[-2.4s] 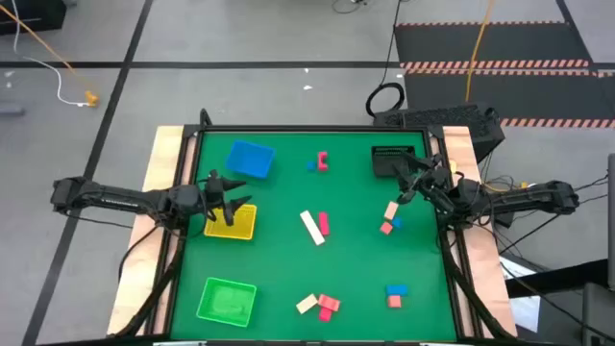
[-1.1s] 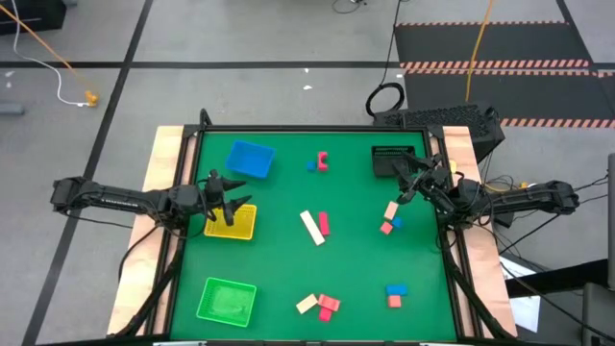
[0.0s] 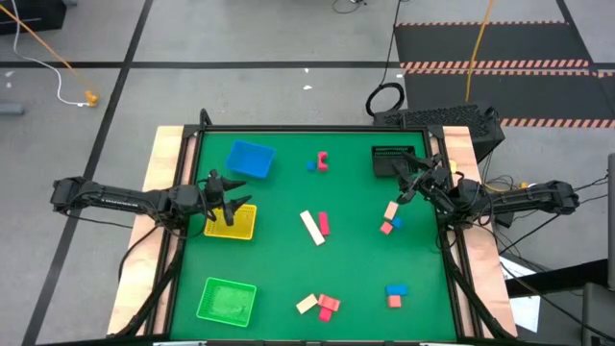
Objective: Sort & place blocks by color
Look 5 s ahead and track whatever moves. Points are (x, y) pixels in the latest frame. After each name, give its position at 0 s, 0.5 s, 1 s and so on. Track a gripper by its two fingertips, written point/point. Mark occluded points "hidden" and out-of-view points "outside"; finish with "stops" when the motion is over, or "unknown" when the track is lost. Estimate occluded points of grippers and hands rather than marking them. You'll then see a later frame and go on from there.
robot's right gripper: (389, 167)/(398, 156) (389, 167)/(398, 156) (389, 167)/(398, 156) (397, 162)/(405, 151) (400, 160)/(405, 148) (378, 156)/(388, 145) (380, 184)/(390, 176) (396, 213)/(406, 206) (397, 225)/(406, 217) stops

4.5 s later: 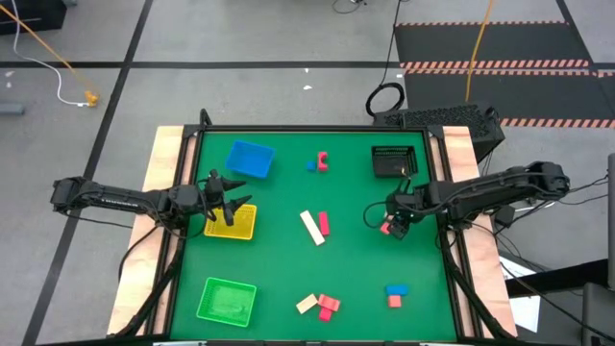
small blue cube: hidden hidden (384, 198) (395, 160) (394, 156) (381, 159) hidden hidden (381, 159) stops
robot's left gripper: (247, 184)/(252, 197) (247, 184)/(252, 197) (247, 184)/(252, 197) (247, 184)/(252, 197) (247, 183)/(252, 196) (246, 177)/(251, 190) (243, 168)/(247, 181) (267, 176)/(271, 191) (291, 193)/(289, 210) (304, 205)/(300, 221) (312, 213)/(306, 228)
robot's right gripper: (396, 224)/(404, 214) (400, 223)/(404, 218) (381, 200)/(385, 195) (393, 161)/(399, 158) (394, 156)/(407, 150) (382, 156)/(396, 150) (372, 152)/(384, 147) (360, 158)/(369, 152) (343, 187)/(351, 178) (337, 199)/(345, 190) (337, 200)/(344, 190)

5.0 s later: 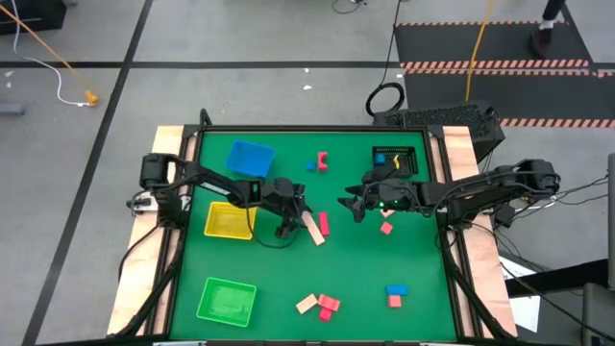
long wooden block: (312, 228) (316, 227) (320, 226) (323, 225) (319, 227) (304, 210) (282, 184) (257, 159) (245, 153) (243, 156) hidden
red rectangular block: (324, 224) (327, 223) (330, 222) (333, 221) (335, 216) stops
robot's left gripper: (312, 213)/(306, 228) (310, 213)/(305, 227) (312, 215)/(306, 229) (314, 217)/(310, 230) (312, 220)/(311, 227) (299, 209)/(299, 217) (267, 171)/(270, 179) (243, 150)/(248, 156) (234, 153)/(242, 162) (239, 153)/(248, 162) (266, 168)/(272, 179)
robot's right gripper: (337, 200)/(344, 190) (337, 199)/(344, 190) (337, 199)/(344, 190) (337, 200)/(344, 190) (337, 200)/(344, 190) (338, 196)/(345, 186) (342, 188)/(351, 180) (350, 192)/(360, 184) (350, 192)/(360, 184) (348, 202)/(356, 191) (341, 213)/(347, 199)

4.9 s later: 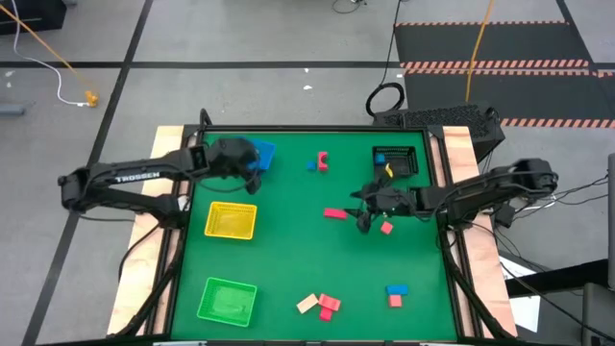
red rectangular block: (335, 213) (335, 213) (335, 213) (332, 216) (321, 221) (308, 225) (303, 226) (302, 225) (302, 219) (283, 208) hidden
robot's left gripper: (261, 161)/(267, 172) (277, 189)/(280, 203) (277, 198)/(280, 212) (283, 205)/(285, 219) (296, 212)/(296, 227) (306, 219)/(304, 235) (304, 216)/(303, 232) (304, 214)/(304, 229) (303, 216)/(303, 223) (285, 205)/(287, 212) (239, 205)/(242, 210)
robot's right gripper: (343, 210)/(349, 196) (339, 226)/(342, 211) (338, 220)/(343, 206) (338, 218)/(340, 213) (324, 224)/(325, 220) (312, 231)/(312, 225) (307, 230)/(307, 223) (307, 230)/(307, 224) (307, 227)/(309, 214) (338, 220)/(343, 208) (373, 208)/(383, 202)

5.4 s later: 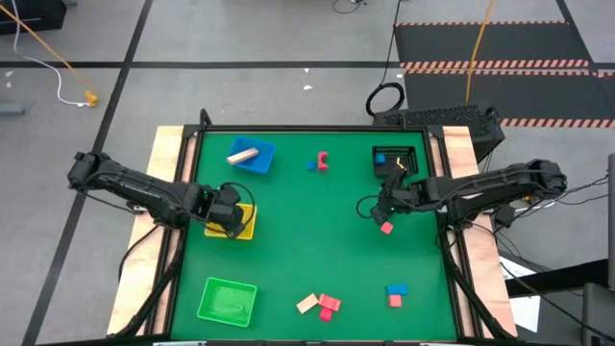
short wooden block: hidden hidden (389, 210) hidden hidden hidden hidden hidden hidden (326, 188) (311, 192)
robot's left gripper: (229, 210)/(233, 215) (224, 207)/(236, 218) (226, 206)/(235, 216) (227, 204)/(236, 214) (227, 203)/(237, 212) (227, 203)/(237, 212) (230, 202)/(240, 212) (235, 203)/(244, 212) (270, 203)/(276, 215) (280, 195)/(286, 205) (291, 197)/(298, 207)
robot's right gripper: (379, 206)/(389, 199) (382, 206)/(393, 202) (385, 211)/(388, 200) (386, 214)/(385, 201) (381, 208)/(380, 195) (380, 203)/(378, 191) (379, 205)/(376, 193) (379, 206)/(378, 196) (366, 204)/(368, 198) (323, 194)/(324, 186) (310, 194)/(312, 187)

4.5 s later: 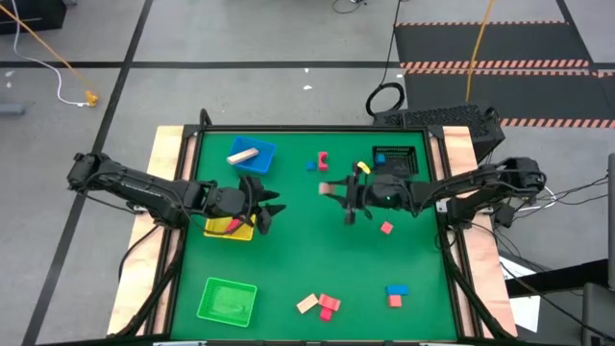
short wooden block: (326, 188) (311, 192) (299, 195) (298, 194) (298, 193) (297, 191) (279, 169) (260, 152) hidden hidden hidden
robot's left gripper: (280, 195)/(286, 205) (291, 197)/(298, 207) (291, 190)/(299, 201) (289, 187)/(297, 197) (293, 192)/(295, 195) (292, 191)/(294, 194) (275, 165)/(278, 168) (256, 150)/(259, 152) (252, 149)/(258, 152) (267, 157)/(272, 161) (277, 175)/(281, 180)
robot's right gripper: (323, 194)/(324, 186) (310, 194)/(312, 187) (297, 196)/(299, 190) (294, 201)/(296, 194) (294, 200)/(296, 194) (298, 202)/(302, 191) (324, 197)/(331, 183) (356, 187)/(367, 179) (353, 184)/(363, 177) (333, 172)/(342, 165) (316, 164)/(327, 159)

